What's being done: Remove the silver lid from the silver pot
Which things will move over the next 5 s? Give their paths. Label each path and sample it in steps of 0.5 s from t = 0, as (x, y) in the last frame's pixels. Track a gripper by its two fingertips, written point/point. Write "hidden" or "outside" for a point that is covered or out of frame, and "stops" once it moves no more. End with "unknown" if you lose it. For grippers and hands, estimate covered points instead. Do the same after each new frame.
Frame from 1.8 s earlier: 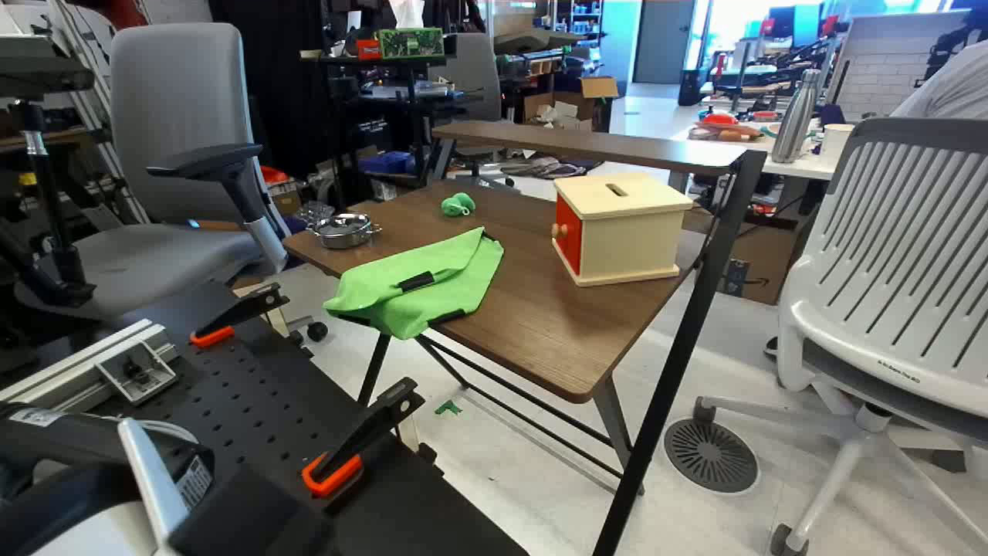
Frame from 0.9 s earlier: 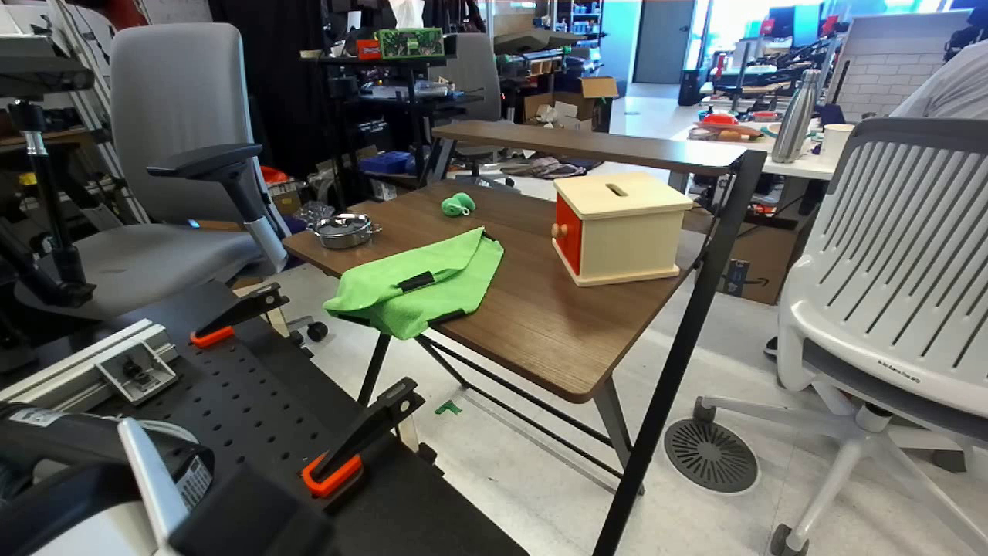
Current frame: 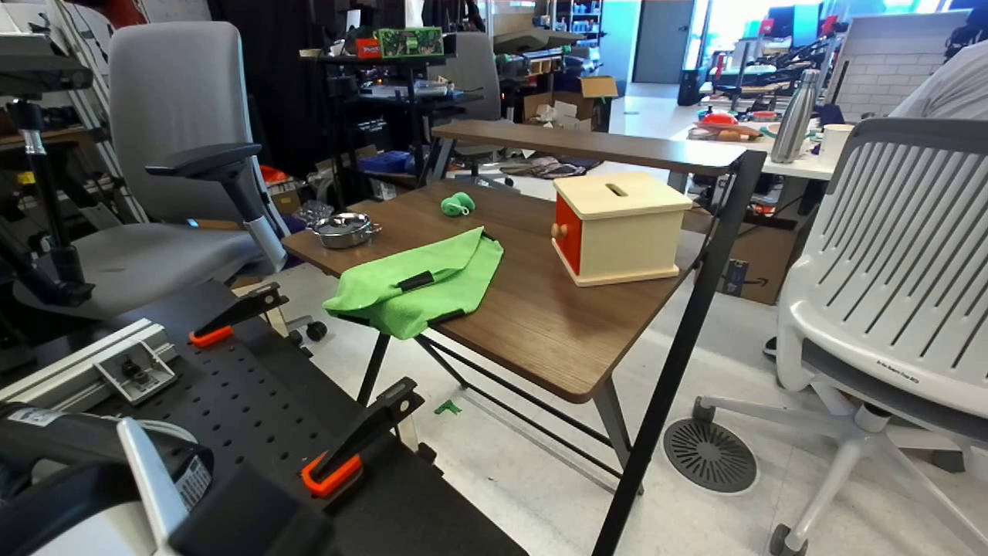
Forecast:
gripper: (393, 27)/(330, 28) (388, 93)/(328, 96) (374, 144)/(317, 151) (359, 168)/(303, 171) (351, 202)/(296, 204) (345, 210)/(291, 213) (345, 207)/(291, 211) (347, 203)/(293, 208) (349, 213)/(297, 218) (349, 222)/(325, 225) (349, 221)/(338, 223)

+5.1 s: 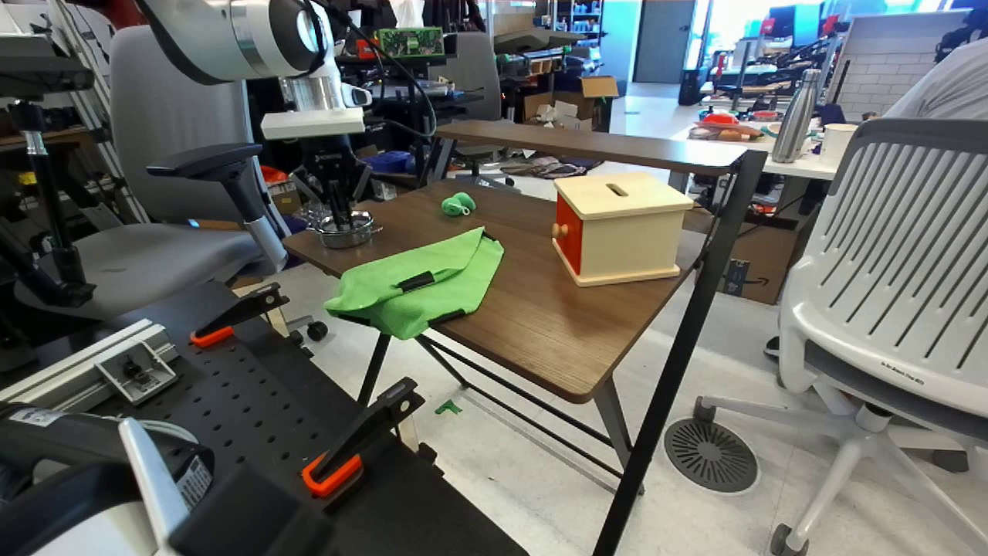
silver lid: (346, 221) (374, 193) (396, 185) (403, 204) (404, 214) (406, 216) (406, 216) (406, 216) (408, 214) (410, 202) (399, 186)
gripper: (352, 220)/(341, 222) (377, 188)/(367, 190) (406, 181)/(397, 183) (408, 207)/(398, 208) (416, 209)/(397, 212) (431, 192)/(390, 199) (429, 200)/(387, 206) (421, 212)/(395, 216) (415, 211)/(406, 213) (418, 198)/(409, 200) (407, 177)/(398, 179)

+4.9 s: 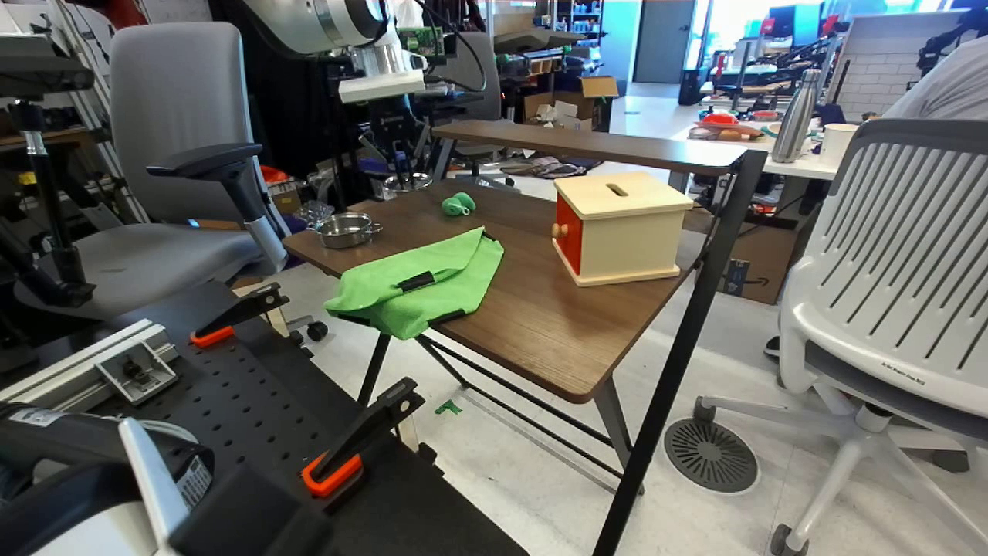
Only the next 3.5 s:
silver lid: (408, 182) (374, 195) (344, 207) (344, 217) stops
gripper: (414, 178)/(405, 180) (381, 181)/(371, 183) (352, 202)/(341, 204) (351, 210)/(340, 213) (352, 211)/(342, 214) (352, 215)/(341, 217) (351, 219)/(341, 221) (361, 215)/(331, 221)

